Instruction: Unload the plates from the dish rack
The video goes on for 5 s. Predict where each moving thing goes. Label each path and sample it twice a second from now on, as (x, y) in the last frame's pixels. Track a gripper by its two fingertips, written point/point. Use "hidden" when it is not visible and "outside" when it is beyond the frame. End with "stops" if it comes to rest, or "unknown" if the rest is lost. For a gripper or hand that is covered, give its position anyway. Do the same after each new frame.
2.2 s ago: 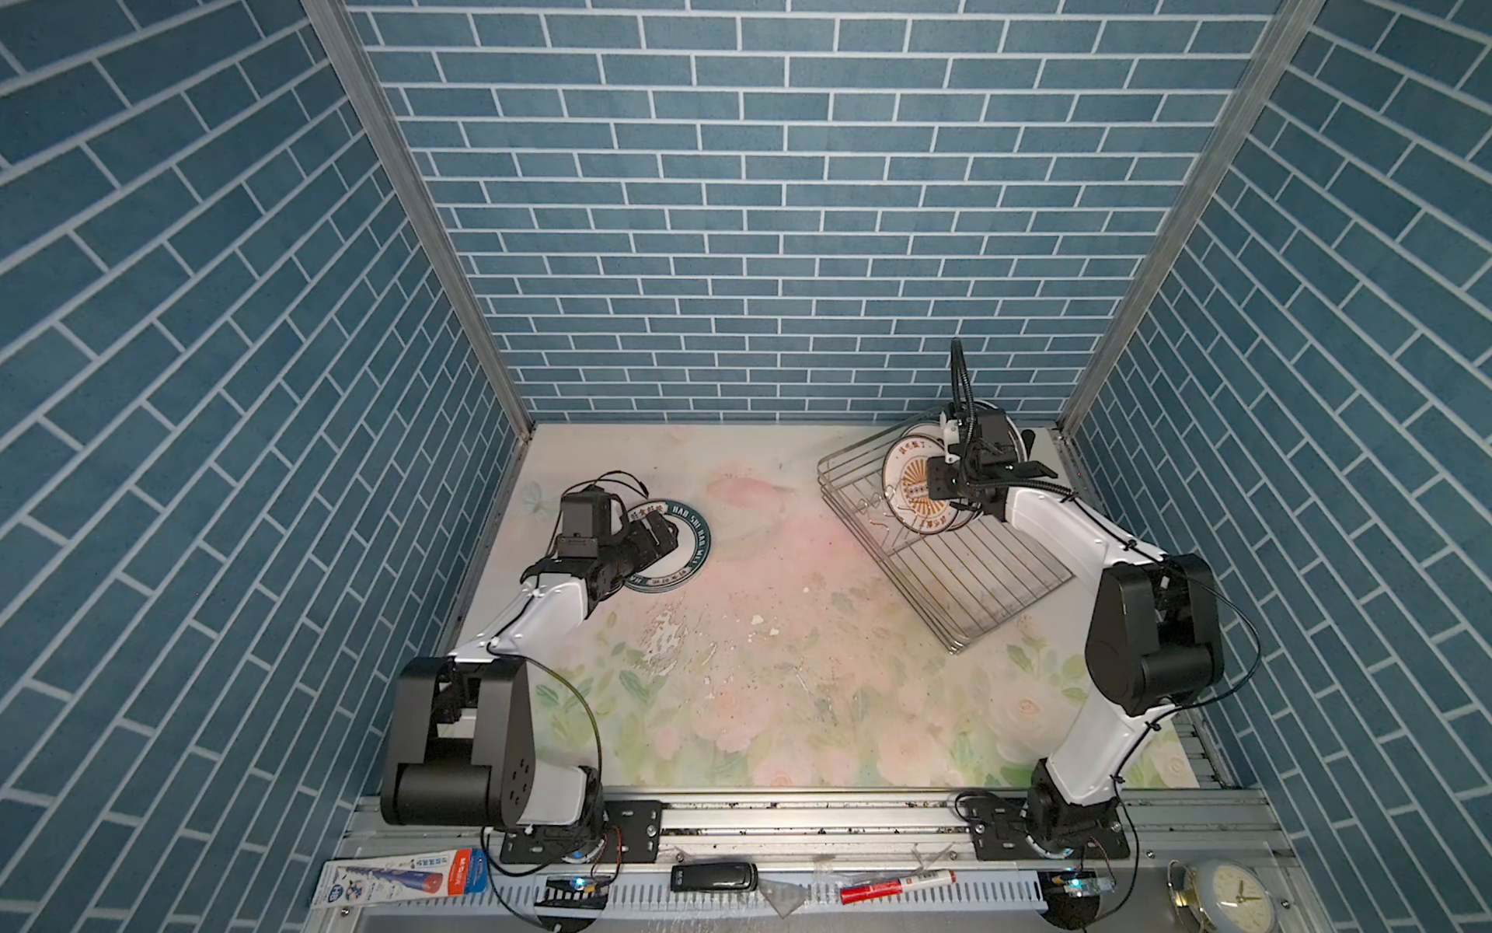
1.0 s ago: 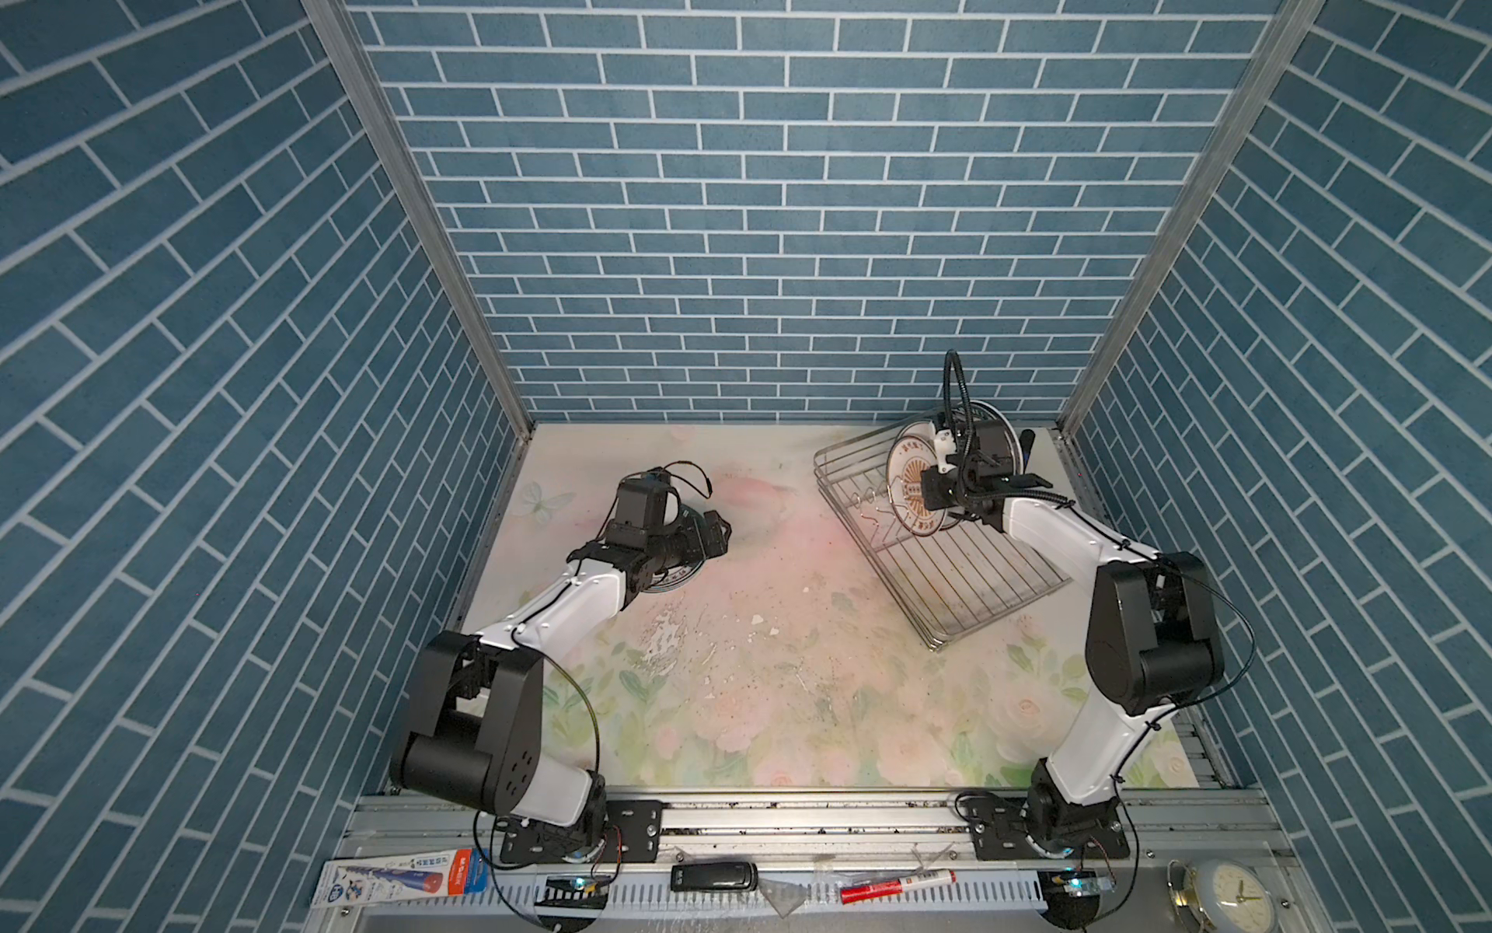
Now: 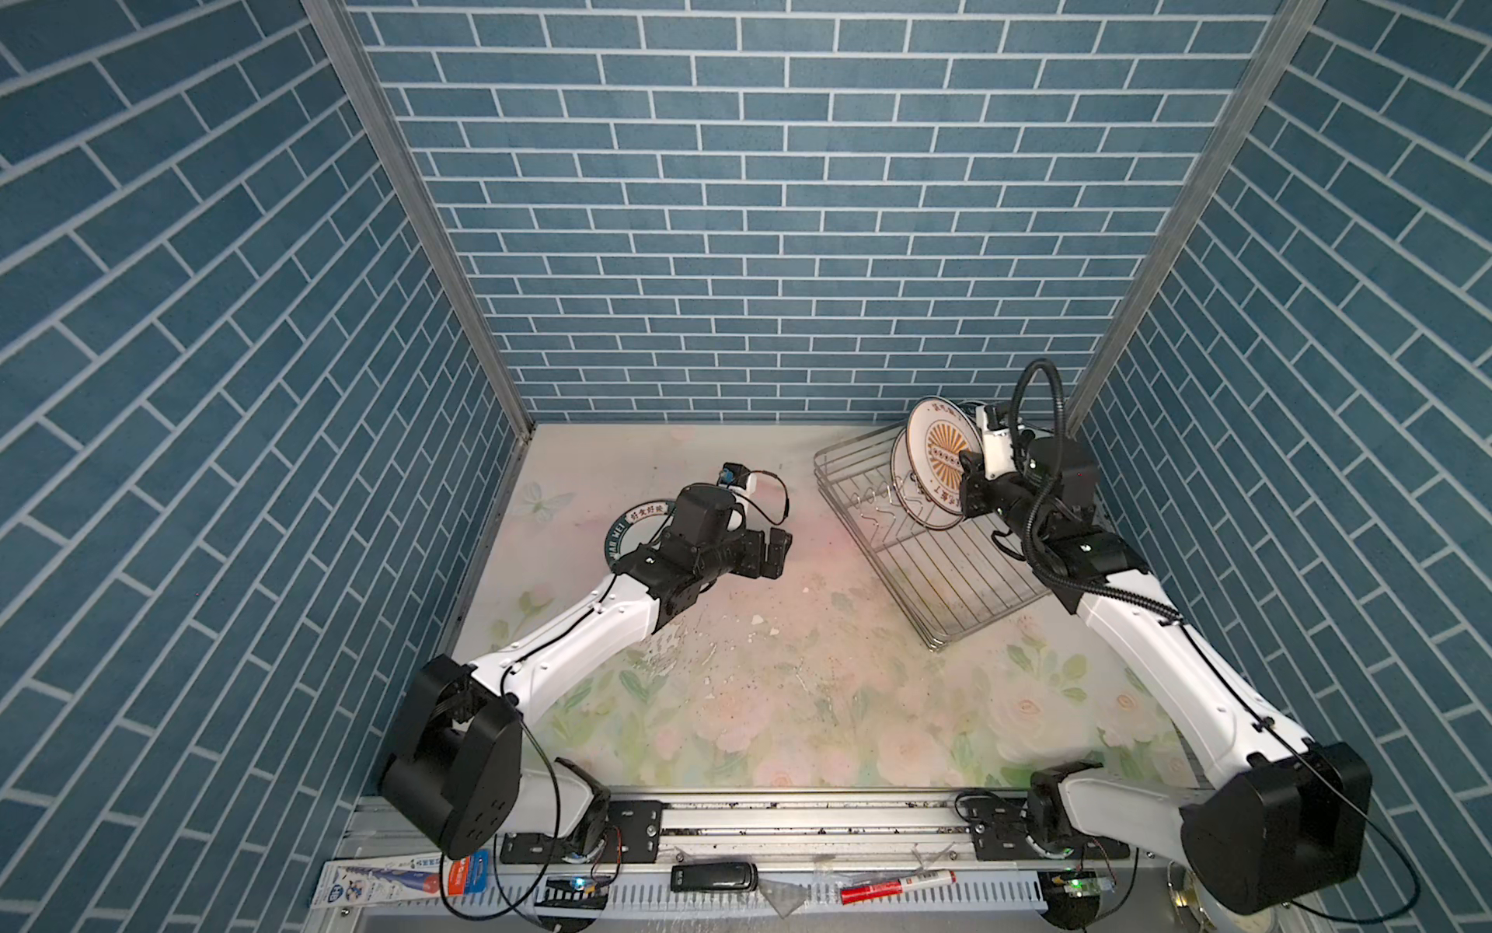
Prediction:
white plate with orange sunburst: (947, 455) (886, 480) (813, 497) (775, 499) (766, 505) (745, 505) (707, 506) (684, 519) (665, 535) (646, 550) (652, 545)
robot's left gripper: (735, 527)/(789, 538) (733, 525)/(785, 535) (720, 529)/(764, 524) (726, 523)/(752, 515) (734, 518)/(745, 515) (730, 518)/(734, 517) (692, 517)/(694, 516) (607, 547)/(611, 545) (604, 561)/(607, 558) (615, 567)/(621, 561) (618, 562)/(625, 554)
robot's right gripper: (963, 455)/(969, 453) (901, 482)/(905, 482) (824, 500)/(826, 502) (789, 500)/(790, 503) (778, 499)/(781, 505) (770, 498)/(788, 519) (795, 502)/(834, 515) (848, 519)/(902, 519) (865, 522)/(922, 520) (856, 532)/(911, 529) (850, 536)/(902, 532)

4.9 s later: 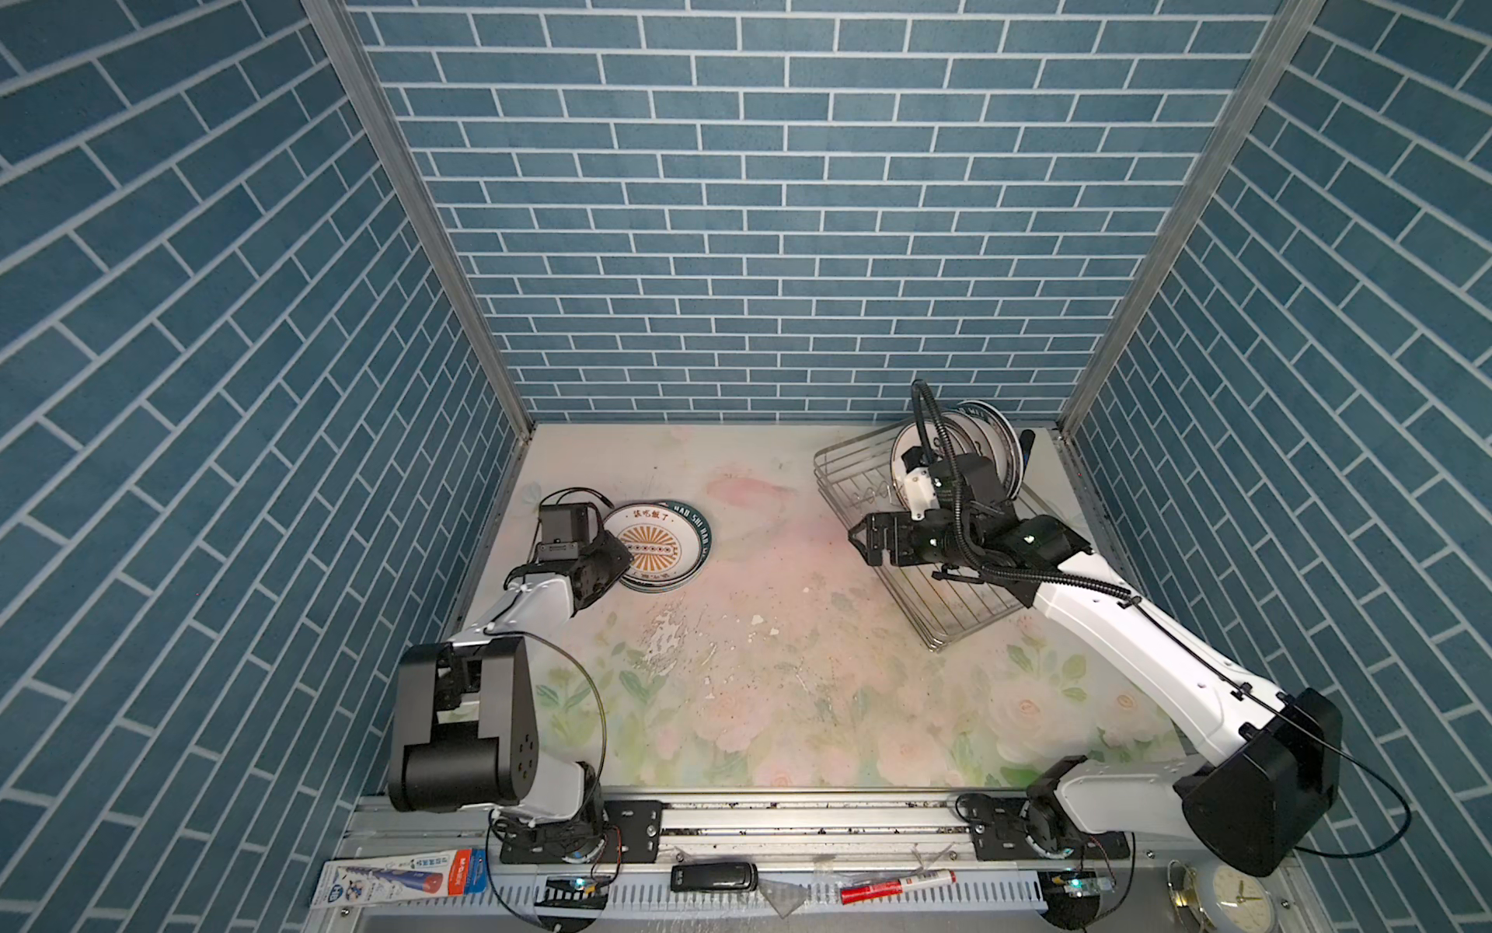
robot's left gripper: (618, 563)/(624, 556) (614, 570)/(631, 554) (608, 569)/(634, 546) (611, 561)/(653, 528) (651, 548)/(699, 528) stops
robot's right gripper: (850, 536)/(903, 532) (848, 538)/(899, 534) (844, 543)/(894, 538) (885, 527)/(942, 516) (927, 495)/(978, 491) (930, 488)/(979, 485) (933, 486)/(979, 484) (936, 474)/(966, 473) (932, 467)/(950, 466) (941, 471)/(949, 470) (946, 469)/(953, 467)

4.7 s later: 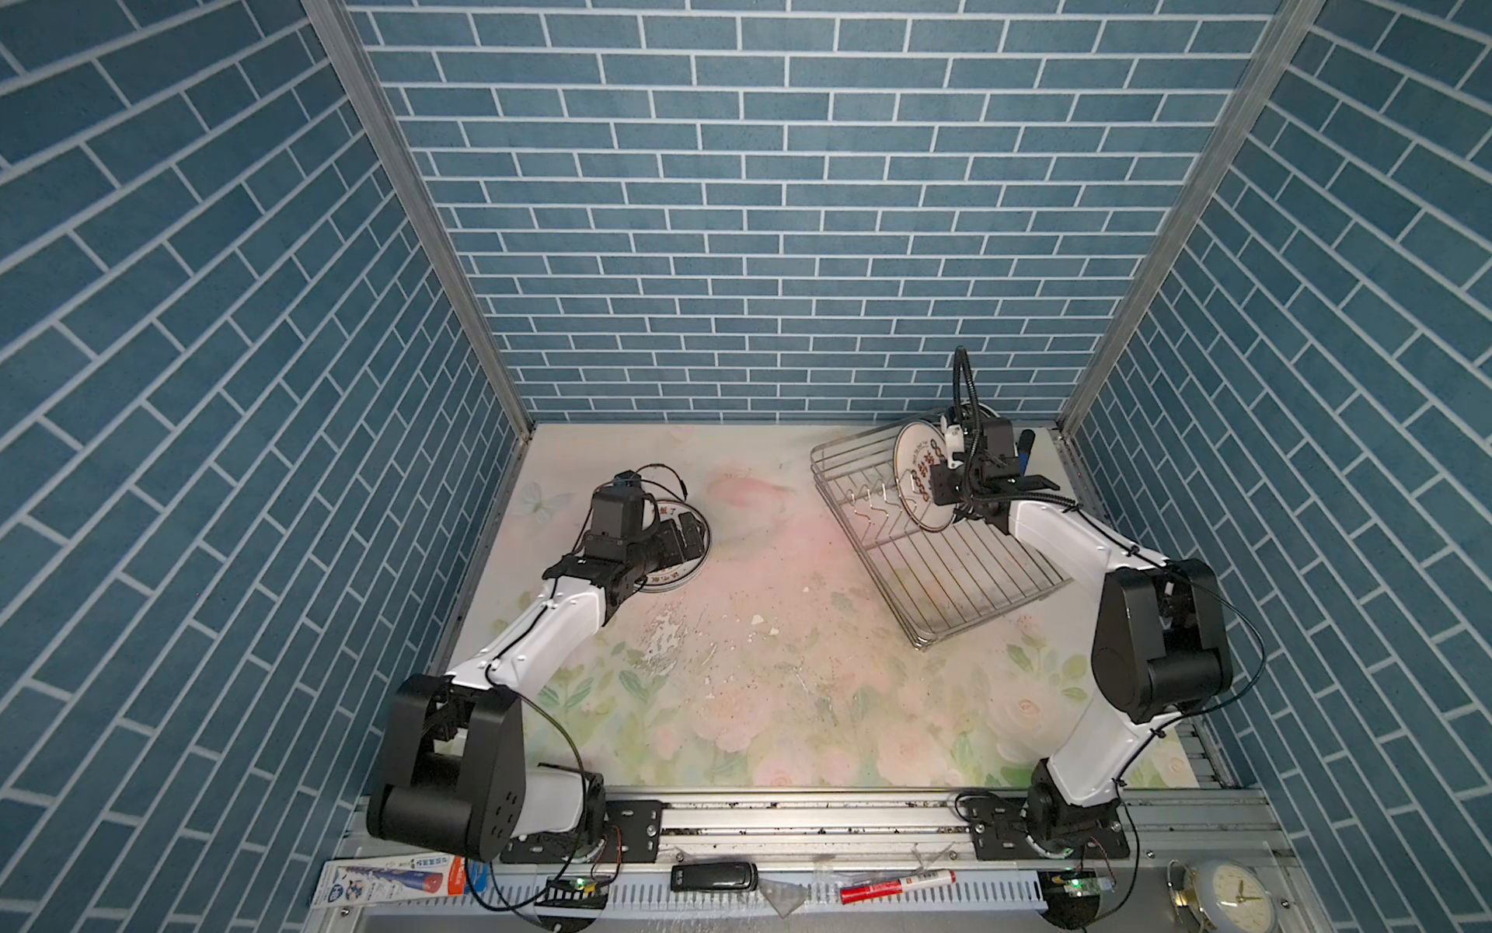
white plate with red characters: (928, 476) (938, 451) (922, 461) (888, 495) (843, 511) (806, 516) (791, 512) (789, 513) (784, 528) (769, 560) (777, 605)
robot's left gripper: (653, 543)/(703, 528) (650, 544)/(700, 528) (661, 541)/(711, 526) (695, 524)/(739, 515) (722, 521)/(758, 511) (730, 523)/(759, 514) (748, 523)/(760, 517) (755, 518)/(758, 517) (750, 527)/(752, 526) (734, 565)/(736, 564) (746, 608)/(749, 607)
robot's right gripper: (940, 473)/(947, 472) (956, 454)/(963, 453) (957, 441)/(964, 440) (911, 507)/(915, 509) (862, 518)/(865, 522) (828, 520)/(831, 523) (812, 520)/(814, 523) (805, 514)/(811, 525) (816, 514)/(840, 530) (874, 507)/(920, 521) (931, 502)/(988, 514)

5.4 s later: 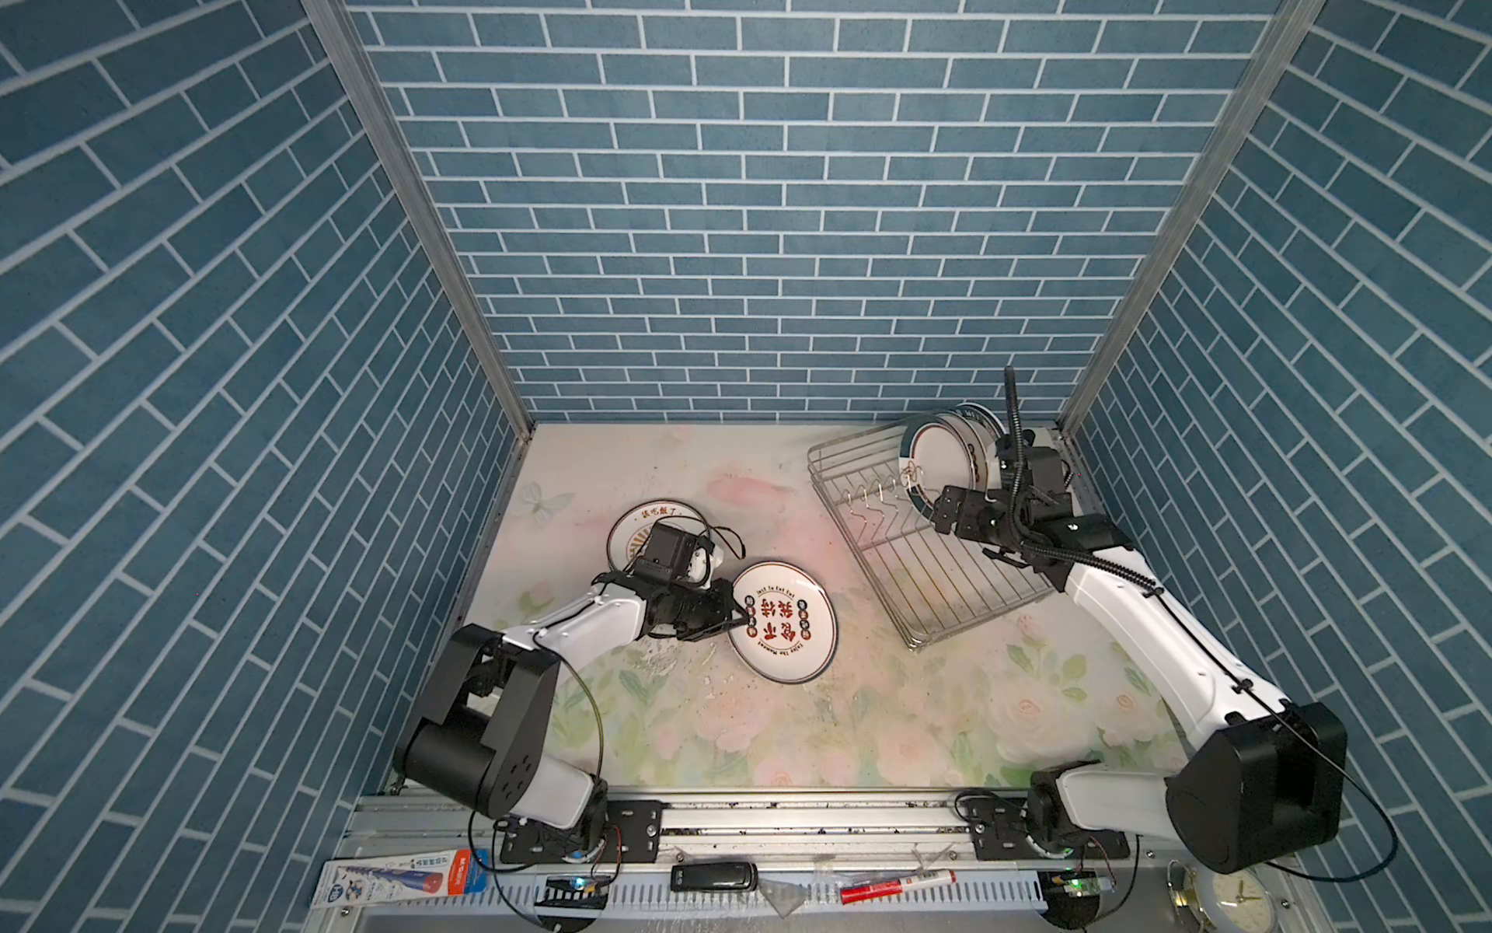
white plate with teal and red rim: (940, 469) (940, 469) (940, 469) (940, 469) (940, 469) (940, 469) (940, 469) (938, 468) (937, 459) (953, 420) (969, 398)
robot's left gripper: (746, 619)/(749, 618) (746, 622)/(755, 619) (739, 629)/(759, 621) (732, 624)/(765, 613) (722, 620)/(767, 608) (701, 604)/(751, 594) (678, 603)/(730, 591) (668, 613)/(721, 601) (669, 605)/(722, 596) (678, 577)/(732, 571) (699, 553)/(749, 547)
robot's right gripper: (937, 505)/(995, 516) (936, 499)/(993, 508) (934, 491)/(992, 494) (924, 498)/(981, 494) (926, 498)/(980, 493) (930, 483)/(979, 477) (940, 478)/(968, 475) (949, 465)/(956, 464) (950, 463)/(956, 461) (976, 416)/(983, 414) (997, 420)/(1003, 421)

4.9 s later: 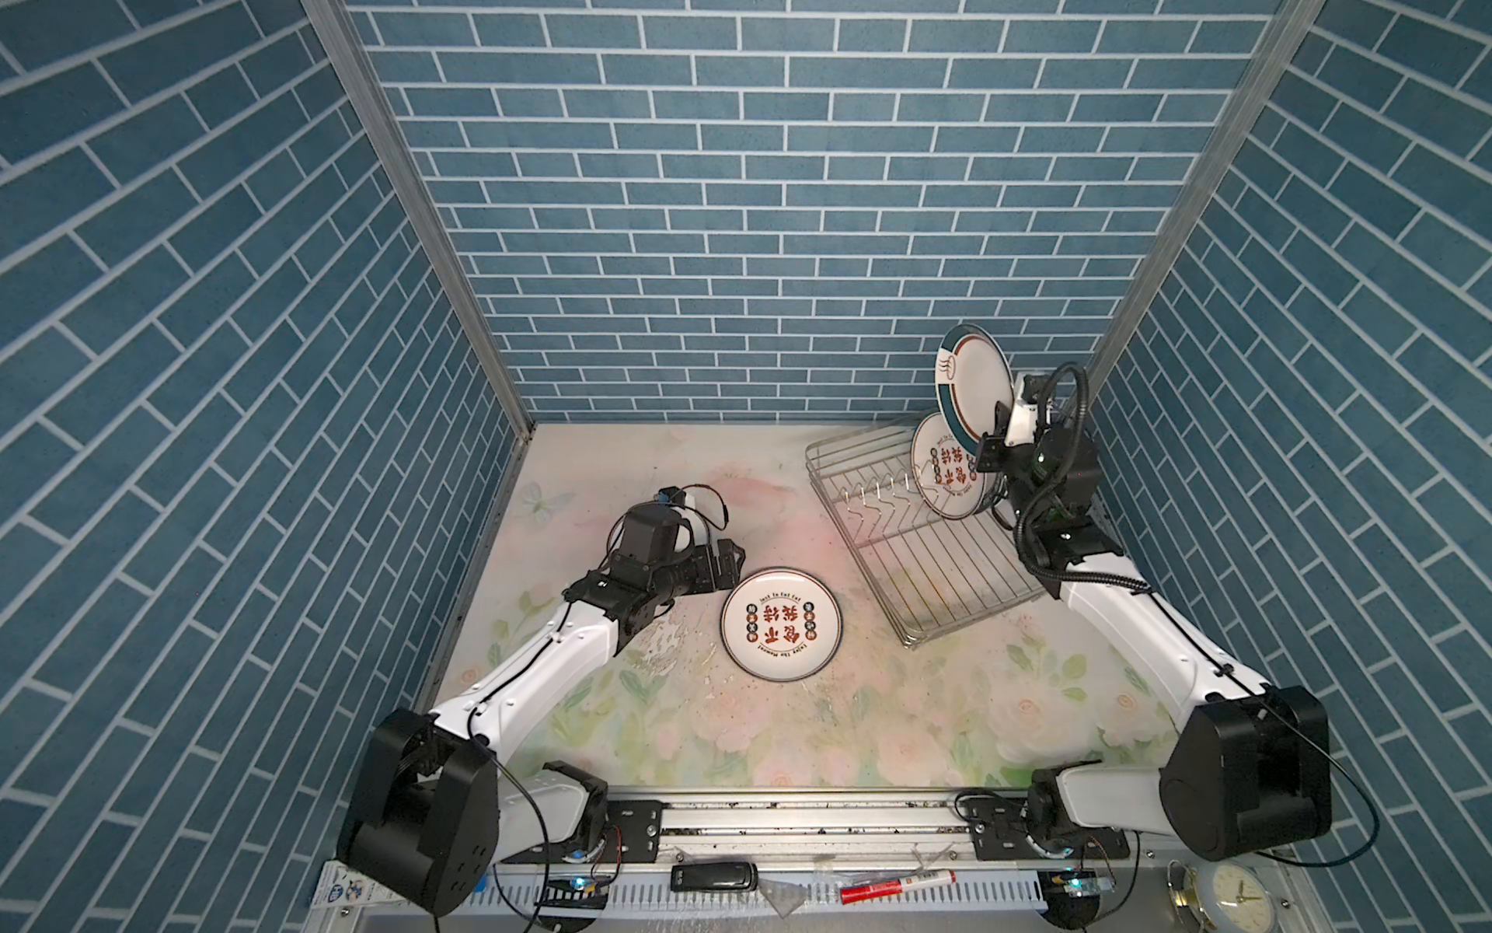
white plate with teal and red rim: (977, 392) (927, 421) (844, 453) (807, 455) (781, 464) (776, 465) (750, 470) (718, 519) (710, 573) (737, 608) (760, 607)
robot's left gripper: (692, 561)/(743, 554) (705, 547)/(755, 540) (710, 541)/(758, 534) (726, 512)/(768, 503) (746, 488)/(777, 478) (743, 489)/(747, 487) (724, 497)/(727, 496) (655, 512)/(659, 511) (683, 593)/(687, 591) (704, 625)/(708, 623) (732, 623)/(734, 622)
robot's right gripper: (1000, 405)/(1007, 405) (941, 443)/(944, 446) (861, 470)/(860, 474) (826, 470)/(826, 474) (799, 482)/(799, 486) (798, 478)/(797, 481) (798, 474)/(803, 504) (854, 490)/(900, 504) (894, 545)/(948, 552) (898, 563)/(950, 570) (909, 576)/(962, 584)

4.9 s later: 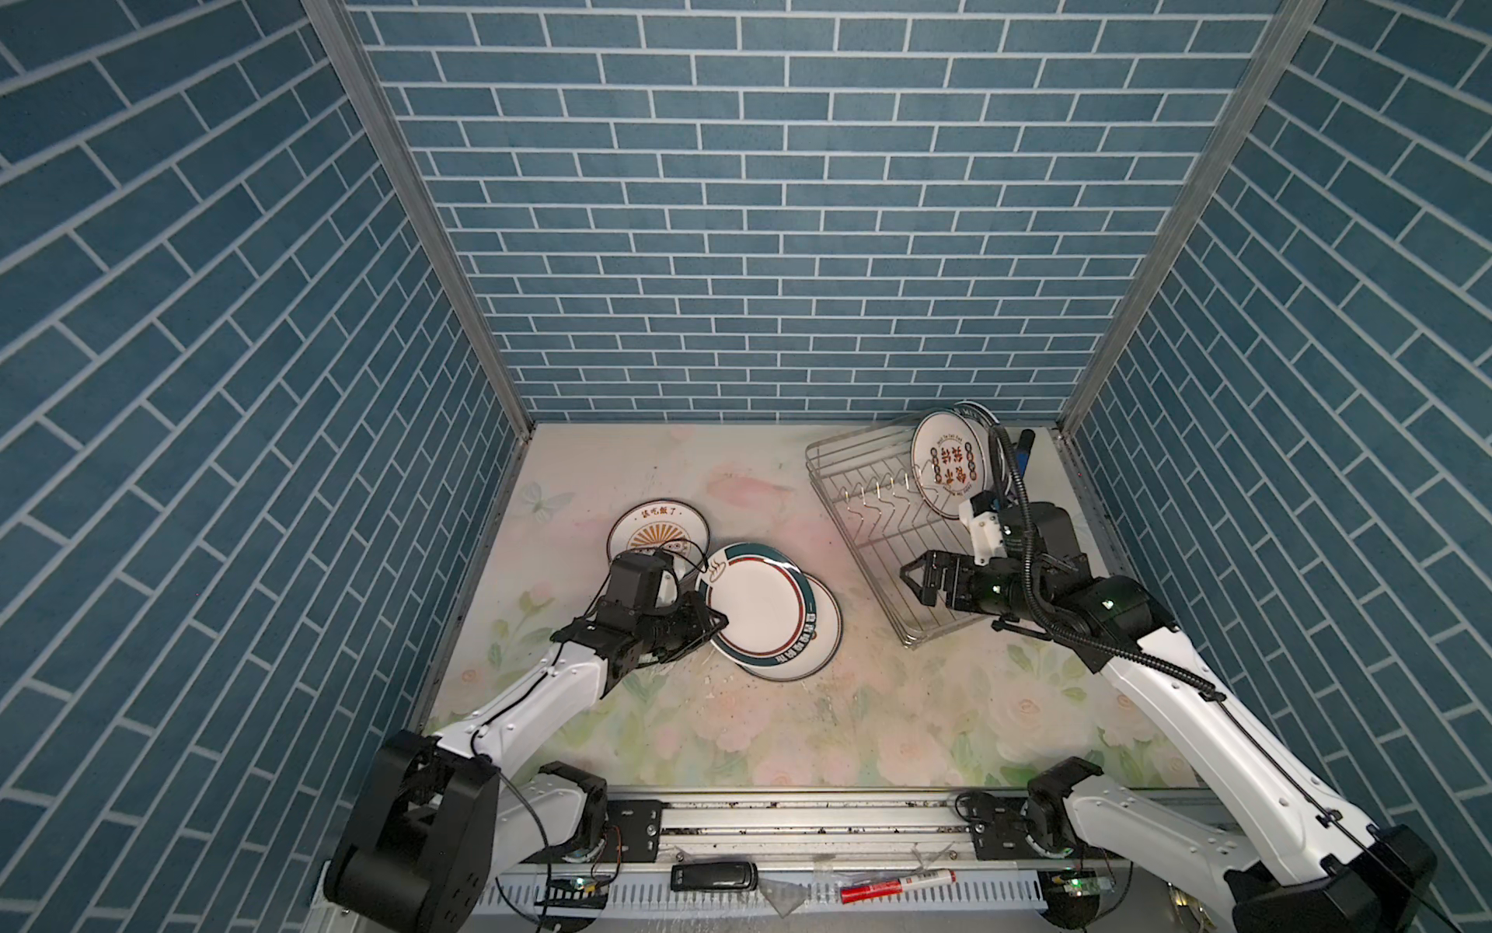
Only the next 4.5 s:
robot's left gripper: (725, 623)/(727, 621) (740, 625)/(743, 623) (741, 629)/(750, 622) (731, 632)/(755, 620) (723, 633)/(754, 625) (711, 636)/(748, 631) (686, 599)/(745, 597) (668, 574)/(730, 573) (659, 577)/(721, 575) (647, 571)/(711, 570)
robot's right gripper: (904, 572)/(956, 581) (924, 579)/(977, 588) (931, 585)/(985, 595) (933, 584)/(989, 594) (943, 581)/(1003, 590) (950, 579)/(1013, 588) (950, 513)/(1014, 512) (947, 467)/(1000, 467) (949, 459)/(983, 457) (960, 451)/(979, 448)

